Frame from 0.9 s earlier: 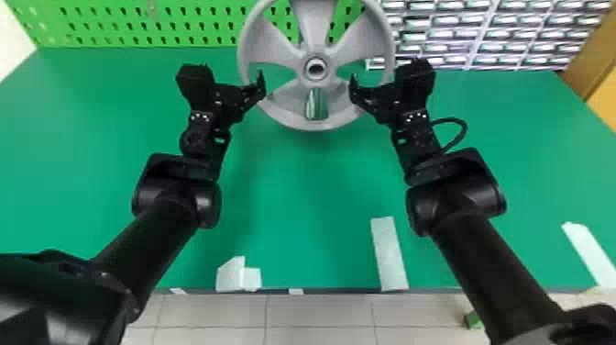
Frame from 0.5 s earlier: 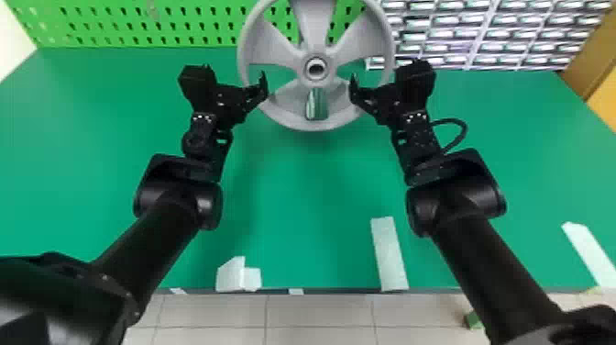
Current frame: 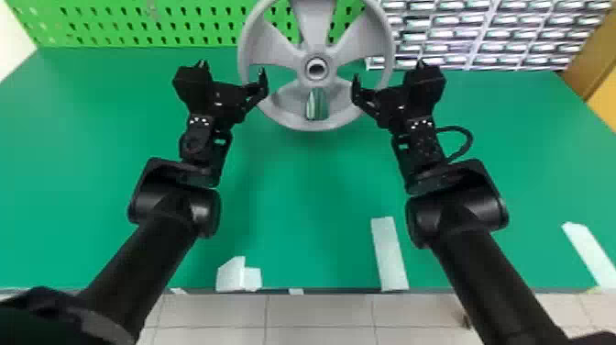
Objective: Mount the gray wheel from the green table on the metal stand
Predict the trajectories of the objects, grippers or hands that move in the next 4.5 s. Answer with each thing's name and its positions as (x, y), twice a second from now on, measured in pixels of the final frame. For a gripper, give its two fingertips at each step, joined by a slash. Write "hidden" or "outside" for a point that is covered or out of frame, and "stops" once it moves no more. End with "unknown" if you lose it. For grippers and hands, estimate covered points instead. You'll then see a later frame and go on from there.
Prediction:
robot's left gripper: (207, 55)/(262, 63) (197, 58)/(254, 66) (175, 76)/(234, 83) (152, 95)/(213, 100) (139, 106)/(199, 110) (137, 108)/(197, 112) (135, 111)/(190, 113) (131, 114)/(186, 114) stops
robot's right gripper: (362, 67)/(421, 56) (366, 64)/(427, 54) (367, 74)/(429, 66) (368, 99)/(427, 90) (371, 115)/(428, 104) (377, 117)/(432, 107) (388, 118)/(443, 110) (398, 119)/(453, 115) (396, 124)/(452, 123) (395, 126)/(451, 124)

